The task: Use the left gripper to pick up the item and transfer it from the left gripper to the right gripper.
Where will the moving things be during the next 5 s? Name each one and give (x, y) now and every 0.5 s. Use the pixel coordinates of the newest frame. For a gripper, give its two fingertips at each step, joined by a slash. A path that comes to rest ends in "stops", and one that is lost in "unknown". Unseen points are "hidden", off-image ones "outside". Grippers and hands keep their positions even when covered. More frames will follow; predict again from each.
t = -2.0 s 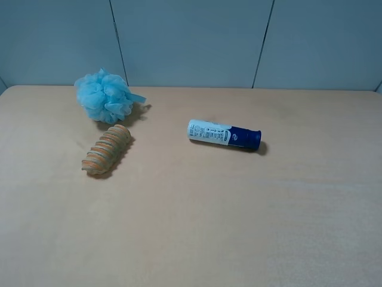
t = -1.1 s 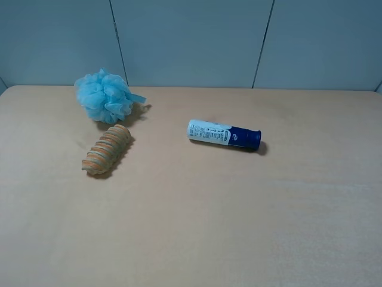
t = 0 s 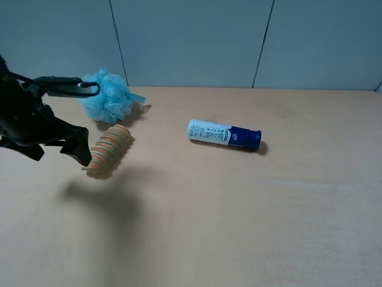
orange striped spiral bread roll: (107, 149) (107, 149) (107, 149) (106, 148) (94, 126) (81, 117) (111, 129) (150, 148) (186, 150) (198, 142) (199, 137)
left gripper: (39, 160)/(87, 165) (70, 169)/(112, 178) (74, 161)/(113, 172) (81, 161)/(102, 169) (68, 141)/(85, 149) (51, 133)/(69, 142) (77, 142)/(92, 153) (117, 149)/(124, 168) (156, 147)/(158, 167) (166, 141)/(167, 160) (167, 136)/(168, 156)
right gripper: outside outside outside outside outside outside outside outside (309, 132)/(346, 150) (258, 118)/(277, 139) (225, 119)/(243, 135)

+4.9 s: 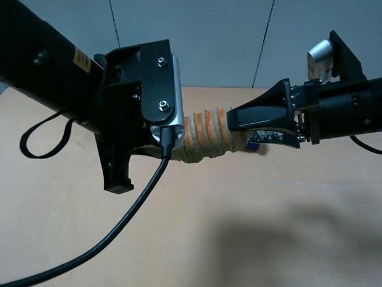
orange striped spiral bread roll: (199, 137) (200, 137) (201, 138) (202, 142) (202, 143) (202, 144) (204, 142) (209, 143) (213, 147) (233, 156) (269, 161)
left gripper: (167, 136)/(168, 156) (167, 136)/(168, 156) (166, 128)/(171, 166) (155, 102)/(173, 167) outside outside outside outside outside outside outside
right gripper: (227, 120)/(246, 136) (214, 117)/(227, 131) (207, 116)/(215, 128) (208, 119)/(216, 131) (209, 121)/(217, 133) (209, 122)/(217, 133) (211, 120)/(219, 131) (215, 121)/(223, 133) (219, 126)/(227, 137) (237, 135)/(245, 145) (271, 140)/(280, 150)

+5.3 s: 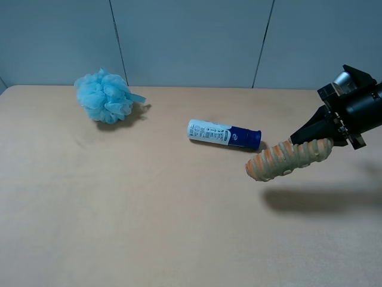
orange striped spiral bread roll: (289, 159) (294, 169) (299, 178) (299, 181) stops
right gripper: (291, 139)/(300, 150) (289, 145)/(307, 155) (292, 143)/(318, 153) (308, 118)/(342, 129) (328, 94)/(368, 106) outside outside outside outside outside outside

